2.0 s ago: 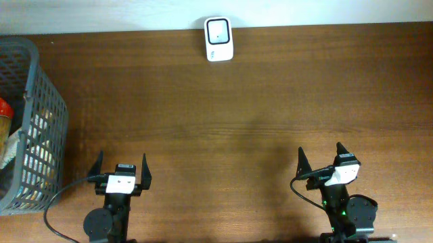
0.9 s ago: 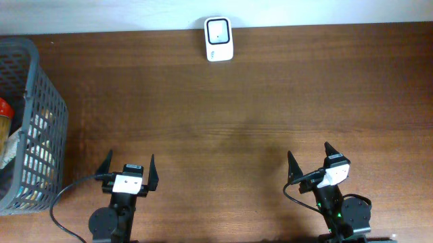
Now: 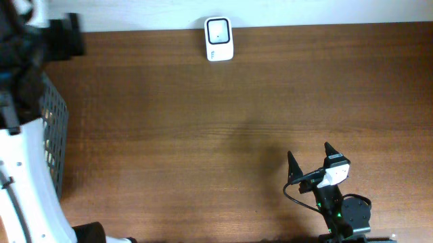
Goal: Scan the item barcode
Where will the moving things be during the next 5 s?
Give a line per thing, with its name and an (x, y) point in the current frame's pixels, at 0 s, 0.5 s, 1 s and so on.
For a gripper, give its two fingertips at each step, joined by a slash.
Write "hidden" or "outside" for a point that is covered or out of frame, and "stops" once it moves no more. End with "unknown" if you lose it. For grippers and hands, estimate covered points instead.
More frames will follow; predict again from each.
orange spaghetti packet: hidden (3, 134) (3, 134) (85, 138) (168, 143) (218, 149) stops
white tube with gold cap: hidden (20, 138) (20, 138) (20, 138) (20, 138) (20, 138) (20, 138) (20, 138) (21, 137) (29, 122) (58, 77)
robot's left gripper: (12, 22)/(68, 19) outside outside/(9, 126) outside (178, 88)/(181, 90) (241, 117)/(258, 139) outside/(12, 54) outside/(20, 108) outside/(32, 114) (18, 133)/(19, 133) outside

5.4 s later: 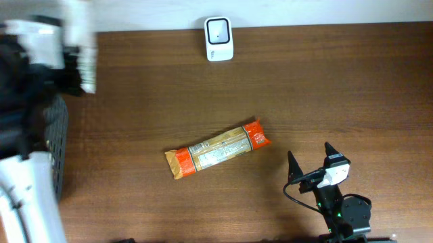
white tube with gold cap: (81, 41) (180, 95) (210, 127) stops
pale yellow snack bag: hidden hidden (35, 164) (38, 153) (51, 98) (107, 107) (158, 138) stops
robot's left gripper: (80, 48)/(80, 48) (201, 122)/(203, 124) outside (12, 165)/(40, 144) outside (185, 102)/(185, 102) (50, 16)/(99, 16) outside/(1, 139) outside outside (208, 100)/(208, 100)

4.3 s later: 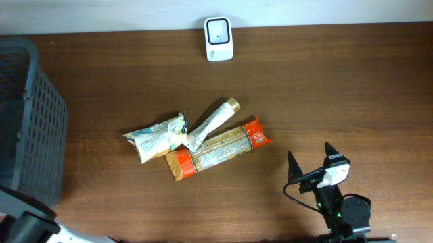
small teal tissue pack: hidden hidden (231, 138) (246, 157) (251, 166) (252, 151) (256, 88) (248, 65) (225, 45) (209, 29) (214, 4)
robot's left gripper: outside (90, 39)/(90, 39) (241, 108)/(259, 122) (85, 54)/(122, 51) stops
robot's right gripper: (289, 152)/(323, 143) (289, 152)/(323, 143) (289, 152)/(323, 143) (275, 167)/(303, 151) (260, 165)/(275, 162) (256, 168)/(256, 168) (263, 89)/(263, 89) (239, 54)/(239, 54) (226, 34)/(226, 34) (207, 53)/(207, 53) (225, 6)/(226, 5)

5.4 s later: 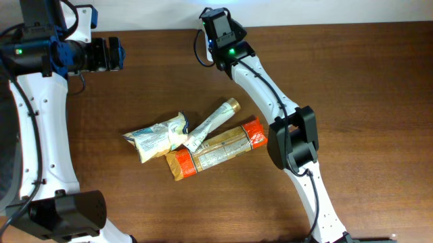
orange spaghetti packet: (218, 149) (218, 149) (218, 149) (218, 149) (218, 149) (219, 148) (219, 145) (221, 146) (230, 155) (233, 173) (249, 144)
white tube with gold cap: (212, 125) (212, 125) (212, 125) (212, 125) (212, 125) (212, 125) (212, 125) (212, 125) (212, 125) (212, 125) (209, 116)
robot's right gripper: (228, 26)/(228, 26) (239, 41)/(239, 40) (342, 113)/(356, 117) (261, 79)/(277, 81) (223, 124)/(245, 119) (192, 173)/(207, 170) (233, 138)/(250, 141) (208, 131)/(226, 128) (242, 139)/(259, 131) (242, 170)/(246, 166) (252, 140)/(253, 140)

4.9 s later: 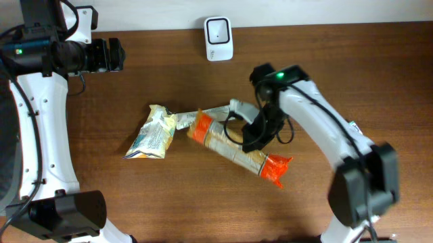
orange spaghetti packet: (239, 148) (292, 129) (292, 129) (280, 126) (247, 93) (246, 57) (240, 33) (239, 35) (314, 61) (337, 114) (333, 114)
small teal tissue pack: (346, 133) (346, 133) (346, 133) hidden hidden (346, 133) (346, 133) (346, 133) (346, 133) (359, 134) (375, 136)
robot's right gripper: (244, 149)/(244, 149) (286, 132)/(290, 132) (287, 128)/(318, 133) (283, 145)/(285, 145) (232, 133)/(233, 133) (250, 69)/(253, 68) (254, 38)/(256, 36) (251, 44)/(253, 42) (301, 73)/(305, 73) (326, 114)/(342, 120) (174, 105)/(175, 105)

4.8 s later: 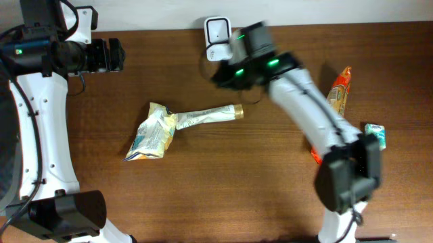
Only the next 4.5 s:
white tube with gold cap: (209, 116) (208, 113) (218, 112) (228, 104) (235, 69) (234, 53) (232, 37) (238, 39) (281, 92) (308, 126)
robot's right gripper: (205, 80)/(205, 80) (197, 135)/(197, 135) (235, 99)/(255, 96) (224, 122)/(225, 122) (234, 88)/(234, 88) (244, 44)/(244, 44) (240, 44)/(240, 44) (243, 48)/(243, 48) (290, 115)/(290, 115) (260, 95)/(278, 98)

